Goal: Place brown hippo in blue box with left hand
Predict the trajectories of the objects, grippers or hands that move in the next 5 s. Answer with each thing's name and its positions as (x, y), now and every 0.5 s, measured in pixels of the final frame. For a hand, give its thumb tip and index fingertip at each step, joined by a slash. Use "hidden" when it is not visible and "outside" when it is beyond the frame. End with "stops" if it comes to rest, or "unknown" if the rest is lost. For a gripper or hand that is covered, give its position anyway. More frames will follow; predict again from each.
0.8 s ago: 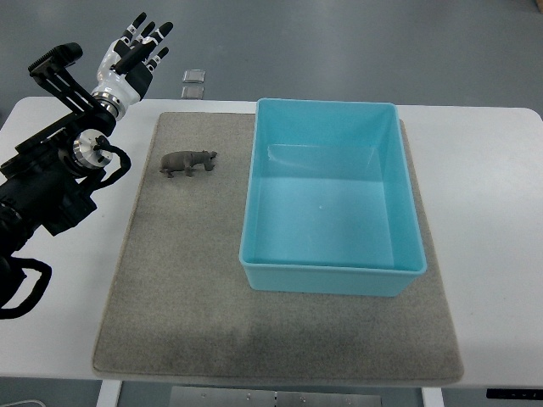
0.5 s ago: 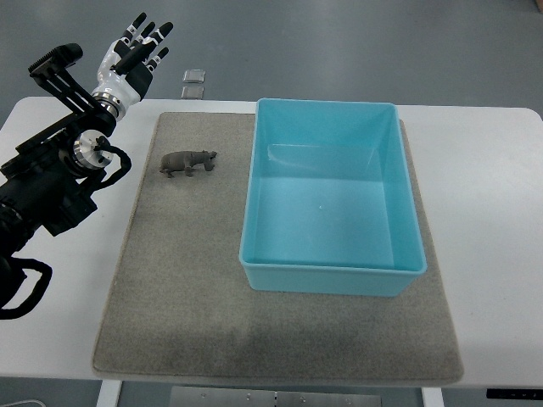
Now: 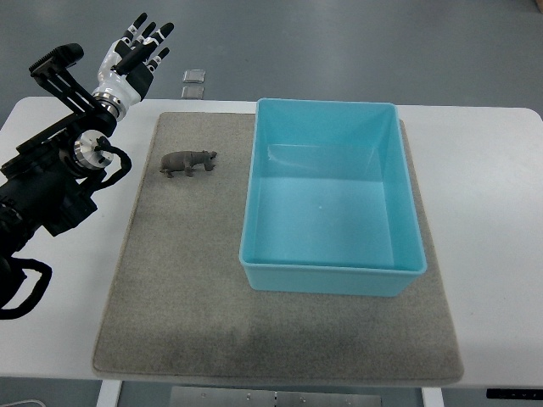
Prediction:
brown toy hippo: (187, 162) (187, 162) (187, 162) (187, 162) (187, 162) (187, 162) (187, 162) (187, 162) (189, 163) (195, 146) (223, 117)
left robot hand: (171, 25)/(145, 14) (192, 48)/(170, 22) (213, 70)/(194, 29) (222, 96)/(213, 42) (205, 142)/(222, 84) (186, 174)/(217, 122) (180, 180)/(211, 132) (176, 181)/(204, 144) (176, 176)/(197, 154) (185, 155)/(200, 139) (214, 127)/(227, 109)

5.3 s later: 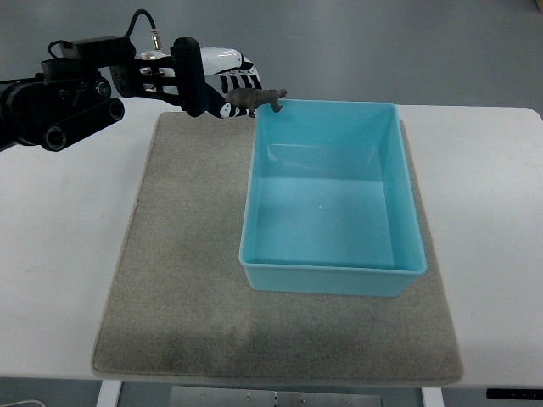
brown toy hippo: (254, 100) (307, 119) (308, 131) (304, 152) (302, 161) stops
left robot hand: (246, 111)/(259, 92) (296, 131)/(312, 110) (294, 141)/(313, 123) (277, 127)/(299, 97) (236, 94)/(252, 41) (201, 60)/(190, 1) (184, 27)/(150, 0) (160, 5)/(133, 0) (154, 20)/(128, 13) (154, 24)/(127, 21) (157, 24)/(131, 20)

